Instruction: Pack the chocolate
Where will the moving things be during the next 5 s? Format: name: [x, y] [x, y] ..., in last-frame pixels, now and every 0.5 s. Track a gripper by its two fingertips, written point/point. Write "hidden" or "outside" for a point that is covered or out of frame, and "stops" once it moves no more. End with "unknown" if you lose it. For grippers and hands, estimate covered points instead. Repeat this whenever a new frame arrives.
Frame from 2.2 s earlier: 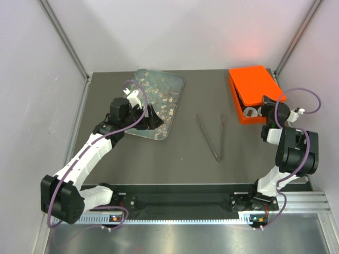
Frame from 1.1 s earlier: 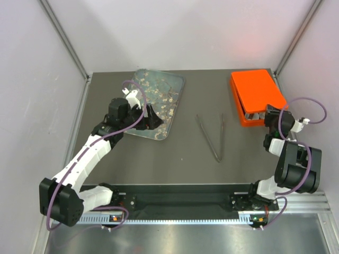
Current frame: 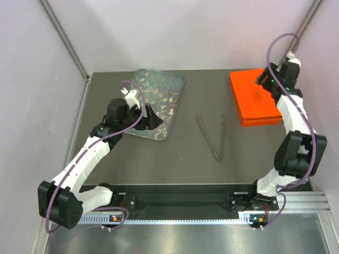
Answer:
robot's left gripper: [149, 121]/[162, 121] [149, 121]/[162, 121] [149, 121]/[162, 121] [148, 121]/[162, 121] [148, 121]/[162, 121] [148, 121]/[161, 121] [148, 121]/[161, 121] [149, 118]/[162, 117] [180, 102]/[192, 99] [209, 100]/[218, 97] [221, 100]/[229, 97]
robot's right gripper: [258, 80]/[268, 86] [232, 87]/[246, 85] [232, 92]/[246, 89] [235, 97]/[247, 95] [241, 101]/[251, 100] [244, 103]/[252, 103] [256, 108]/[264, 110] [271, 105]/[282, 113] [278, 104]/[290, 114] [270, 90]/[283, 96] [270, 95]/[283, 100]

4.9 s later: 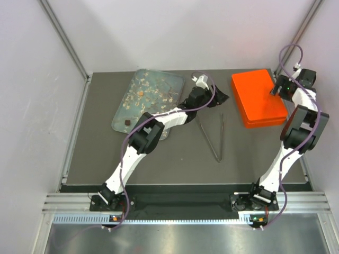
orange lid: [258, 94] [254, 94] [246, 95] stops
orange chocolate box: [256, 101] [253, 100] [246, 101] stops
robot's left gripper: [220, 98]/[228, 96] [217, 99]/[226, 97] [214, 99]/[223, 97] [222, 96]/[229, 94] [223, 99]/[228, 97] [224, 100]/[228, 99] [226, 100]/[228, 100] [227, 101]/[228, 101] [227, 102]/[229, 102] stops
robot's right gripper: [271, 93]/[284, 98] [264, 97]/[274, 102] [256, 99]/[266, 105] [256, 98]/[266, 103] [257, 99]/[266, 104] [259, 100]/[266, 103] [260, 100]/[266, 103] [263, 99]/[268, 101] [265, 102]/[270, 104] stops

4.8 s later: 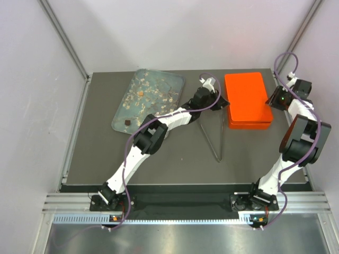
robot's left gripper: [229, 103]/[229, 103] [227, 106]/[231, 105] [230, 105]/[232, 105] [230, 105]/[231, 105] [231, 107]/[234, 106] [232, 107]/[234, 107] [234, 106]/[236, 105] [232, 106]/[235, 106] [229, 104]/[234, 103] [227, 105]/[232, 104] [222, 100]/[227, 100]
robot's right gripper: [267, 103]/[271, 105] [268, 104]/[272, 106] [267, 104]/[270, 105] [267, 104]/[270, 105] [268, 107]/[272, 109] [267, 106]/[275, 111] [264, 107]/[268, 110] [266, 107]/[269, 110] [266, 109]/[268, 111] [266, 108]/[268, 111] [272, 108]/[277, 113]

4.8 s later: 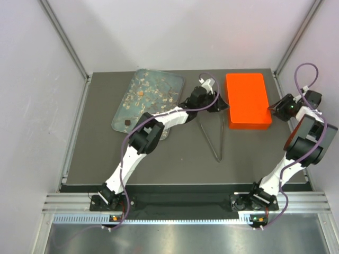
robot's left gripper: [224, 106]/[229, 105] [211, 94]/[218, 94] [162, 114]/[178, 120] [146, 124]/[164, 130] [142, 123]/[160, 129] [140, 122]/[159, 129] stops
robot's right gripper: [269, 109]/[274, 114] [265, 99]/[266, 99] [238, 79]/[238, 79] [229, 82]/[229, 82] [234, 77]/[234, 77] [248, 77]/[248, 77] [248, 80]/[248, 80] [237, 95]/[237, 95] [232, 108]/[232, 108] [231, 99]/[231, 99] [232, 85]/[232, 85]

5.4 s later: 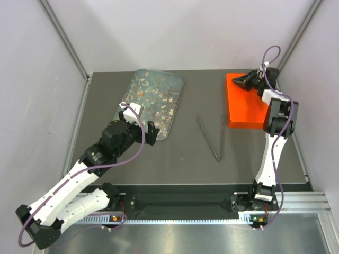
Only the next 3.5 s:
orange lid: [247, 97] [247, 97] [247, 97] [253, 98] [259, 98] stops
orange chocolate box: [247, 101] [247, 101] [247, 101] [253, 101] [258, 102] stops
robot's left gripper: [140, 122]/[158, 129] [136, 121]/[155, 127] [135, 121]/[154, 128] [136, 121]/[154, 128] [136, 121]/[155, 128] [139, 112]/[158, 118] [135, 116]/[153, 121] [129, 123]/[147, 128]
robot's right gripper: [232, 81]/[232, 81] [235, 70]/[235, 70] [218, 95]/[218, 95] [231, 101]/[231, 100] [235, 97]/[237, 97] [229, 90]/[248, 90] [233, 120]/[251, 121] [236, 120]/[254, 122]

